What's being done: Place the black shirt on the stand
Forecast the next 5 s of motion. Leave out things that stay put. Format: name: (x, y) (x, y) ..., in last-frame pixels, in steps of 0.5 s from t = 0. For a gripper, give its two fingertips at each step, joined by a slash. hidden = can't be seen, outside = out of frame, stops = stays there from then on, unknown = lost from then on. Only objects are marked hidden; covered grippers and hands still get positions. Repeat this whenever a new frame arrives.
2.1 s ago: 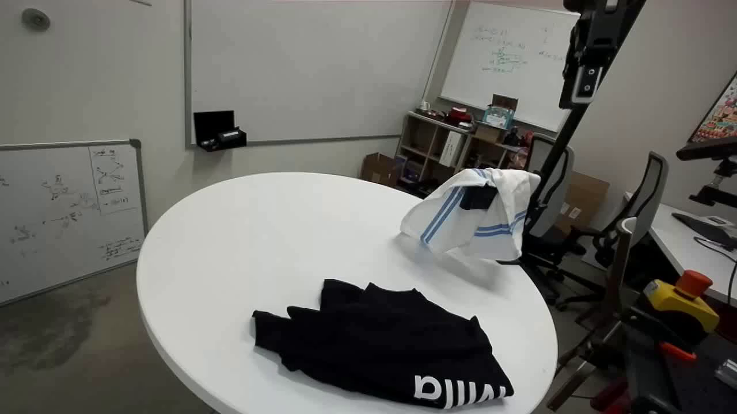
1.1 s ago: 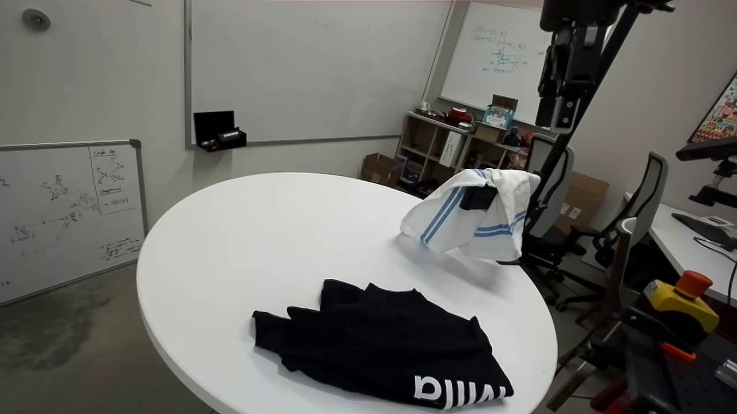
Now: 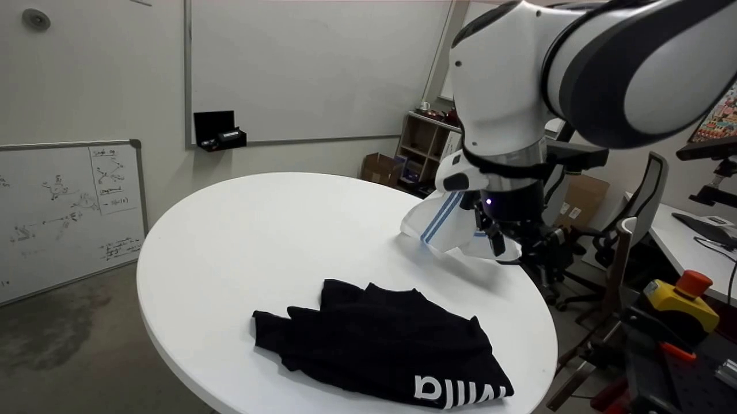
black shirt: (389, 344) (389, 344) (389, 344) (389, 344) (389, 343) (380, 333) (376, 329) (399, 304) (426, 274) (466, 243) (508, 206)
gripper: (499, 254)/(545, 281) (483, 283)/(521, 320) (463, 303)/(488, 350) (434, 299)/(449, 347) (425, 306)/(435, 354) (425, 318)/(429, 340) (428, 321)/(428, 323) (438, 276)/(438, 277) (477, 222)/(478, 223) (520, 145)/(520, 145) (573, 76)/(573, 76)

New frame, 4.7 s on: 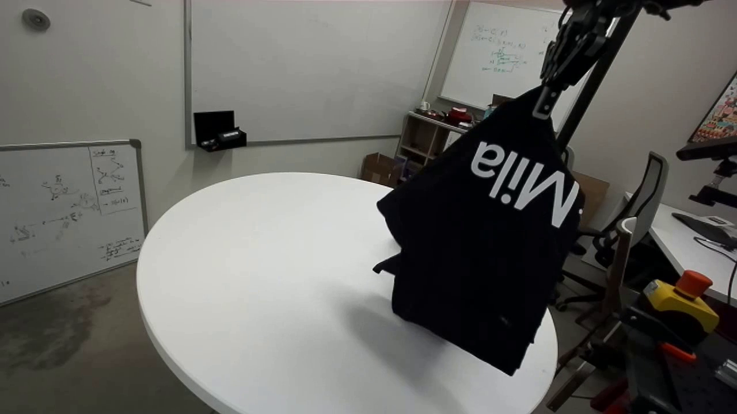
black shirt: (484, 232) (520, 194) (545, 171) (560, 167) (576, 164) (590, 162) (549, 170) (534, 169) (516, 170) (503, 170) (501, 175)
gripper: (535, 118)/(536, 118) (591, 63)/(592, 63) (630, 16)/(631, 15) (648, 5)/(649, 4) outside (660, 14)/(660, 14) (618, 42)/(617, 42) (577, 49)/(576, 49) (534, 56)/(533, 56) (502, 66)/(500, 66) (487, 69)/(483, 69)

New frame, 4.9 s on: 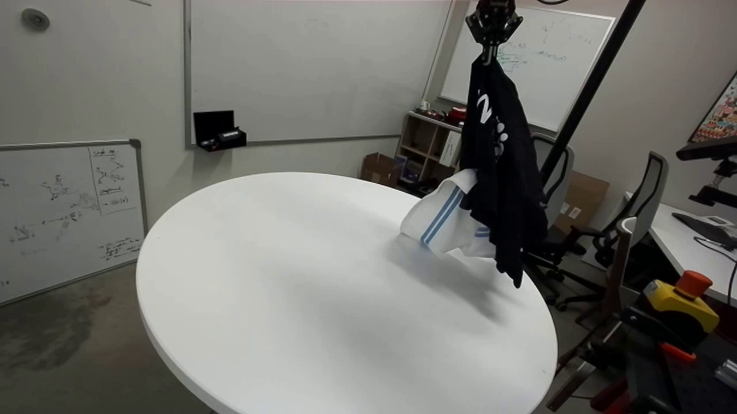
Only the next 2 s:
black shirt: (501, 170) (502, 189) (503, 207) stops
gripper: (490, 67)/(489, 67) (482, 64)/(463, 65) (476, 41)/(442, 39) (449, 16)/(419, 8) (459, 23)/(437, 12)

